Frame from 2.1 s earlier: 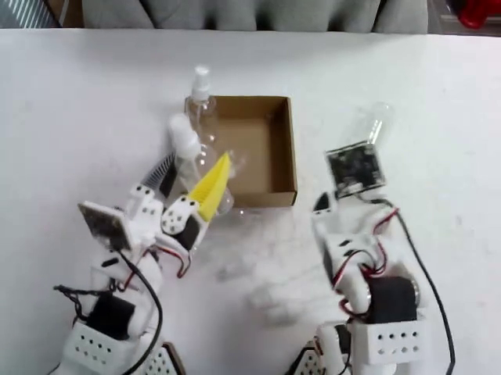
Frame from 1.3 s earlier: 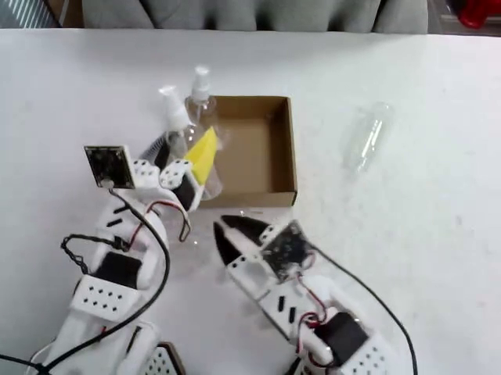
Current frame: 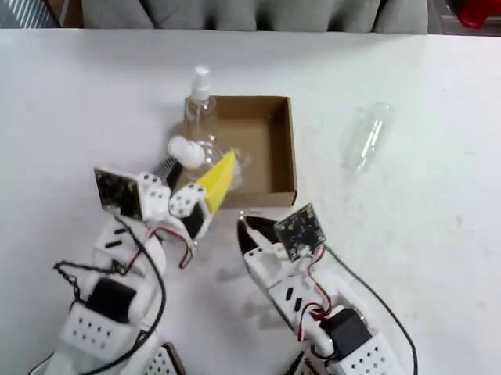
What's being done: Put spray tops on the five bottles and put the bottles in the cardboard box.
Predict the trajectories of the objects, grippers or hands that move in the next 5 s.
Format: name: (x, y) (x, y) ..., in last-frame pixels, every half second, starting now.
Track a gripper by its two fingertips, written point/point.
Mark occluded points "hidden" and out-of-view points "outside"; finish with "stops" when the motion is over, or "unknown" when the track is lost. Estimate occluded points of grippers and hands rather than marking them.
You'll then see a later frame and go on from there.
clear bottle with spray top: (202, 166) (200, 153) (198, 139) (198, 132) (199, 132) (196, 130) stops
left gripper: (180, 154)/(233, 150) (181, 141)/(228, 139) (181, 128)/(224, 128) (183, 122)/(221, 124) (185, 124)/(221, 126) (182, 121)/(219, 123) (177, 122)/(219, 125) (173, 123)/(230, 131) (168, 126)/(236, 140) (159, 135)/(231, 154) (155, 158)/(216, 181)
right gripper: (239, 220)/(244, 216) (248, 220)/(254, 217) (257, 220)/(264, 217) (262, 220)/(269, 217) (262, 220)/(269, 217) (262, 220)/(269, 217) (262, 220)/(269, 217) (262, 220)/(269, 217) (263, 219)/(270, 217) (266, 218)/(273, 216) (267, 218)/(274, 216)

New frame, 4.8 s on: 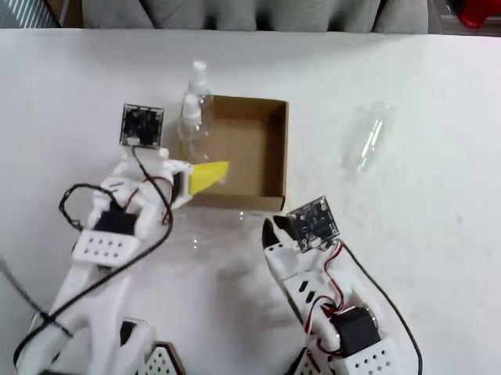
clear plastic bottle: (174, 245) (174, 245) (174, 245) (174, 245) (174, 245) (174, 245) (177, 243) (178, 246) (175, 247) (173, 240) (164, 228)
left gripper: (154, 141)/(229, 162) (157, 184)/(196, 209) (169, 220)/(166, 262) (184, 224)/(195, 280) (191, 223)/(200, 274) (192, 226)/(201, 273) (190, 226)/(195, 267) (186, 229)/(190, 268) (181, 230)/(187, 270) (176, 222)/(191, 255) (163, 213)/(185, 241)
right gripper: (267, 218)/(274, 216) (267, 217)/(274, 216) (267, 217)/(274, 216) (267, 217)/(274, 216) (267, 217)/(274, 216) (267, 217)/(274, 216) (267, 217)/(274, 216) (267, 217)/(274, 216) (267, 218)/(274, 216) (266, 219)/(275, 216) (272, 232)/(279, 222)

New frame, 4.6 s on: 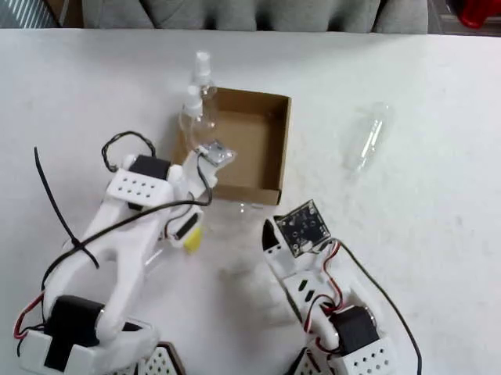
clear plastic bottle: (172, 238) (162, 226) (151, 213) (131, 201) (126, 198) (126, 197) (126, 195) (137, 187) (156, 187) (177, 188) (197, 190)
white spray top: (241, 269) (241, 269) (241, 269) (241, 269) (241, 269) (241, 269) hidden hidden hidden hidden (268, 50)
left gripper: (175, 220)/(192, 252) (159, 212)/(183, 238) (143, 203)/(174, 224) (121, 195)/(155, 207) (114, 195)/(149, 204) (113, 194)/(149, 201) (112, 191)/(149, 195) (126, 173)/(168, 176) (146, 168)/(191, 173) (167, 166)/(215, 174) (189, 164)/(239, 174)
right gripper: (266, 219)/(275, 216) (274, 235)/(280, 224) (282, 251)/(286, 233) (260, 276)/(257, 251) (250, 281)/(244, 258) (254, 262)/(252, 246) (266, 227)/(268, 211) (324, 206)/(338, 196) (308, 156)/(336, 149) (273, 100)/(315, 94) (239, 43)/(294, 38)

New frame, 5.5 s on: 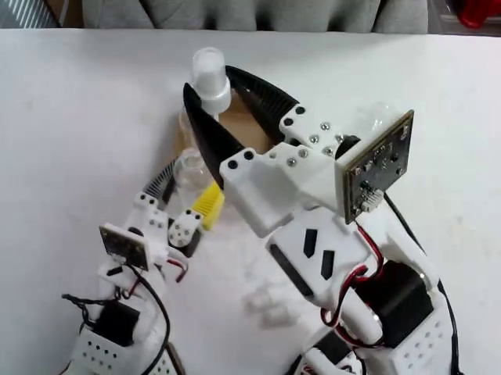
clear plastic bottle: (190, 182) (190, 182) (190, 182) (189, 183) (188, 183) (188, 184) (188, 184) (188, 184) (188, 186) (188, 192) (187, 176)
white spray top: (211, 86) (202, 94) (193, 102) (186, 121) (179, 143) (178, 149) (179, 151) (179, 152) (181, 152) (180, 150) (170, 129)
left gripper: (175, 159)/(225, 167) (175, 159)/(225, 167) (175, 159)/(225, 167) (174, 158)/(225, 165) (172, 157)/(223, 163) (171, 157)/(223, 163) (171, 158)/(223, 163) (172, 157)/(223, 163) (171, 159)/(222, 165) (169, 165)/(219, 170) (165, 153)/(212, 151)
right gripper: (186, 83)/(225, 66) (178, 91)/(214, 76) (171, 100)/(203, 85) (173, 119)/(205, 111) (179, 141)/(212, 141) (172, 130)/(194, 130) (161, 111)/(171, 108) (187, 114)/(196, 110) (230, 122)/(238, 118) (255, 182)/(263, 177) (259, 208)/(267, 204)

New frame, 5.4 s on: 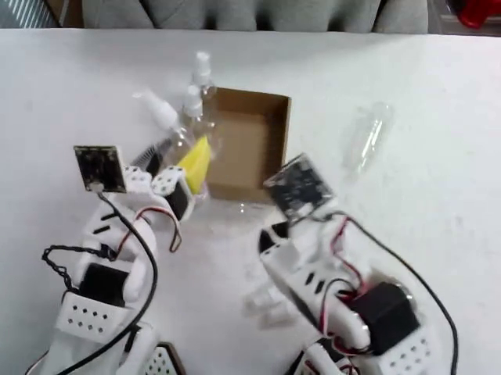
clear plastic bottle: (186, 162) (189, 160) (188, 164) (179, 174) (182, 173) (184, 177) (179, 160) (185, 153) (190, 151) (189, 149) (183, 147)
white spray top: (161, 112) (154, 108) (157, 112) (142, 134) (139, 138) (148, 143) (164, 119) (172, 110) (180, 110) (178, 106) (171, 105)
left gripper: (162, 143)/(206, 136) (158, 137)/(204, 127) (159, 143)/(204, 133) (146, 157)/(196, 150) (147, 157)/(196, 150) (153, 160)/(204, 155) (159, 134)/(206, 132) (166, 125)/(210, 126) (172, 122)/(213, 126) (171, 120)/(211, 123) (166, 120)/(206, 121)
right gripper: (262, 230)/(271, 226) (196, 234)/(203, 227) (181, 221)/(190, 206) (172, 227)/(186, 209) (186, 222)/(190, 206) (190, 223)/(195, 209) (258, 216)/(265, 212) (296, 235)/(304, 231) (305, 237)/(312, 234) stops

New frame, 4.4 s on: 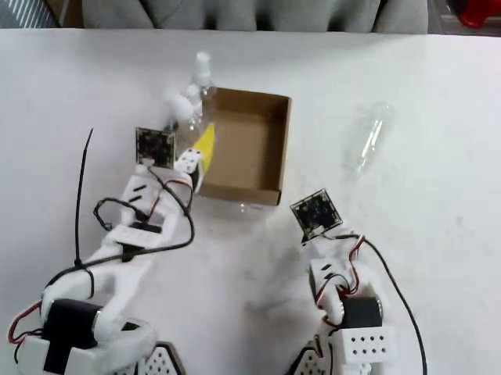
clear plastic bottle: (190, 149) (183, 147) (185, 149) (186, 152) (186, 154) (186, 154) (187, 155) (187, 160) (189, 161) stops
white spray top: (180, 107) (171, 104) (174, 107) (176, 112) (177, 115) (177, 115) (177, 116) (178, 133) (185, 141) (189, 138) (190, 136)
left gripper: (172, 120)/(213, 123) (166, 120)/(205, 120) (168, 123)/(207, 125) (169, 128)/(208, 130) (170, 130)/(209, 134) (170, 130)/(209, 134) (170, 131)/(210, 136) (170, 133)/(220, 142) (171, 136)/(231, 147) stops

